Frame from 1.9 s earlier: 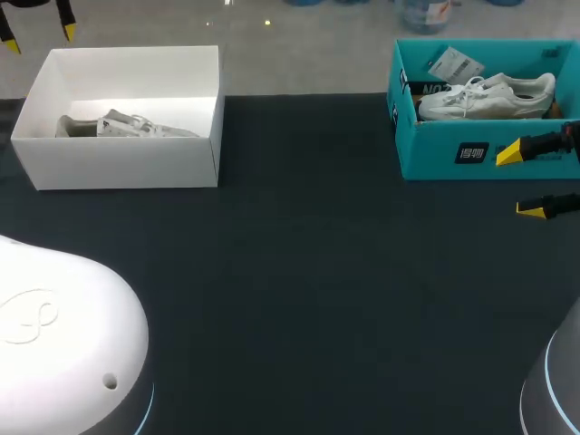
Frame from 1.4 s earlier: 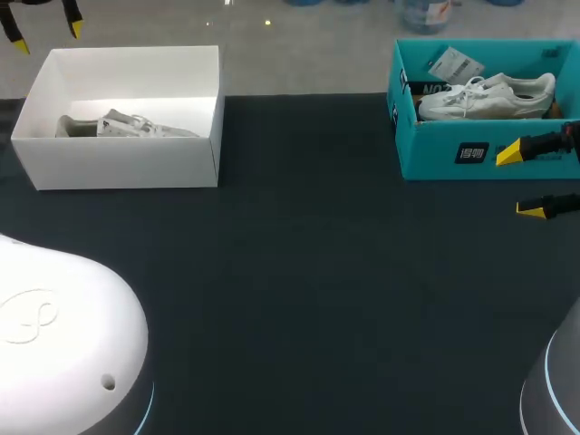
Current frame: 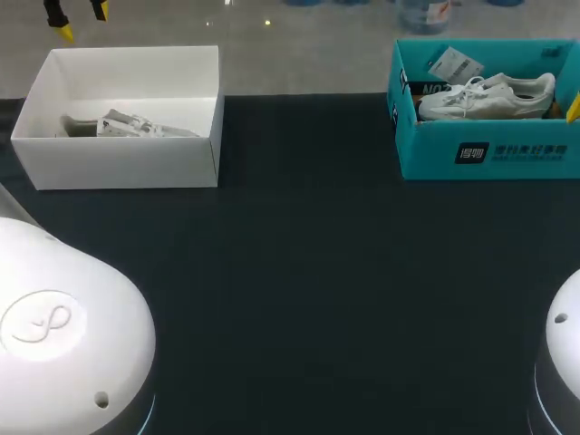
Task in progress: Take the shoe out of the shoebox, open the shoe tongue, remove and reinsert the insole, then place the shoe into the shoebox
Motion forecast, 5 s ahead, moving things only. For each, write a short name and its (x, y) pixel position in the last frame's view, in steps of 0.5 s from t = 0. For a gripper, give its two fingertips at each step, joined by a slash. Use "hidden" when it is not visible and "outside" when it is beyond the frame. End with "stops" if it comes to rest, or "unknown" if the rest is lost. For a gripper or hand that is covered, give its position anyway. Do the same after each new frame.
white sneaker: (488, 101) (488, 101) (488, 101) (488, 101) (488, 101) (488, 101) (488, 101) (488, 101) (494, 107) (496, 105) (499, 88)
robot's right gripper: (568, 122)/outside outside (578, 71)/outside (559, 65)/outside (544, 69)/outside (539, 86)/(578, 91) (532, 90)/(571, 94) (523, 102)/(558, 105) (538, 106)/(546, 106) (544, 105)/(547, 105) (553, 77)/(556, 78)

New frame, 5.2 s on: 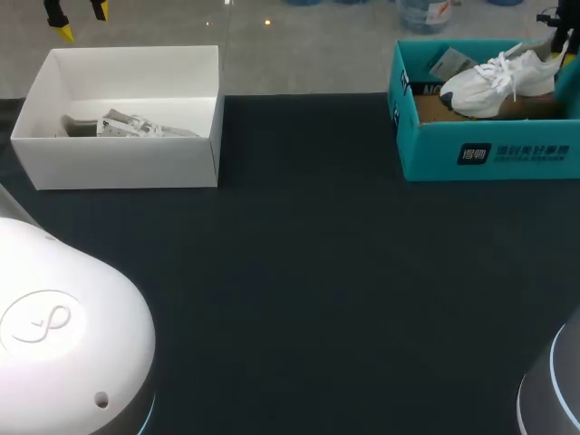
white sneaker: (501, 79) (499, 53) (497, 28) (494, 26) (475, 36) (434, 53) (406, 79) (377, 104) (369, 114) (369, 115) (358, 132)
robot's right gripper: (558, 63)/(561, 63) (565, 21)/(569, 21) outside outside (543, 9)/(547, 9) (506, 28)/(510, 28) (474, 50)/(477, 50) (451, 75)/(455, 76) (447, 86)/(450, 87) (447, 86)/(451, 87) (437, 103)/(441, 103)

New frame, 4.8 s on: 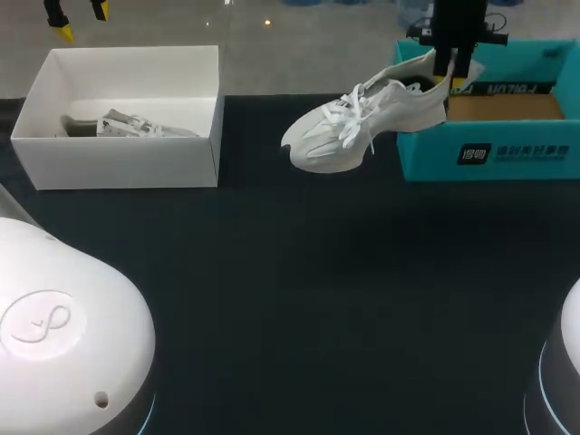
white sneaker: (368, 116) (343, 156) (318, 197) (319, 230) (319, 262) (315, 282) (317, 283) stops
robot's right gripper: (446, 89)/(449, 89) (421, 126)/(425, 126) (400, 169)/(404, 169) (410, 205)/(414, 206) (397, 236)/(400, 236) (392, 262)/(395, 263) (383, 258)/(404, 262) (365, 210)/(415, 213) (377, 201)/(427, 205) (376, 212)/(417, 196) (399, 229)/(424, 197)

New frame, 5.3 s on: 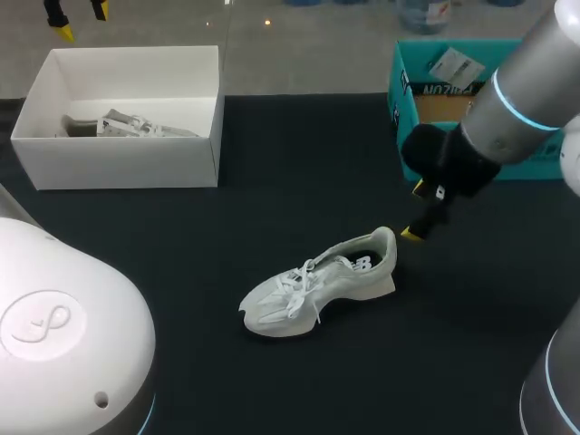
robot's right gripper: (409, 236)/(419, 198) (440, 248)/(428, 204) (453, 268)/(443, 224) (454, 264)/(445, 220) (474, 276)/(467, 233) (471, 286)/(466, 245) (471, 280)/(467, 241) (473, 279)/(469, 240) (473, 279)/(468, 240) (447, 270)/(439, 231) (421, 269)/(409, 232)

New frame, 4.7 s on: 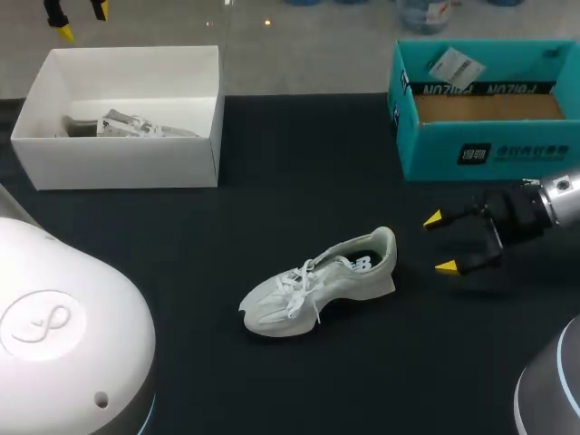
white sneaker: (319, 285) (319, 285) (319, 285) (318, 285) (318, 285) (321, 279) (329, 281) (330, 284) (332, 287) stops
robot's right gripper: (437, 269)/(427, 230) (411, 269)/(397, 232) (395, 274)/(378, 239) (385, 279)/(366, 244) (375, 287)/(356, 253) (377, 283)/(365, 252) (386, 291)/(382, 257) (384, 304)/(384, 270) stops

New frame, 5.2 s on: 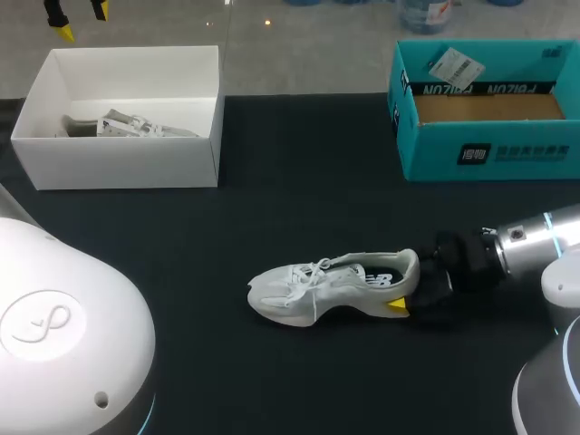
robot's left gripper: (100, 21)/(71, 40) (88, 18)/(66, 38) (87, 21)/(82, 43) (88, 27)/(96, 48) (99, 48)/(129, 67) (112, 77)/(153, 93) (110, 80)/(152, 97) (113, 91)/(159, 103) (155, 135)/(205, 144) (203, 175)/(252, 186) (209, 182)/(258, 195)

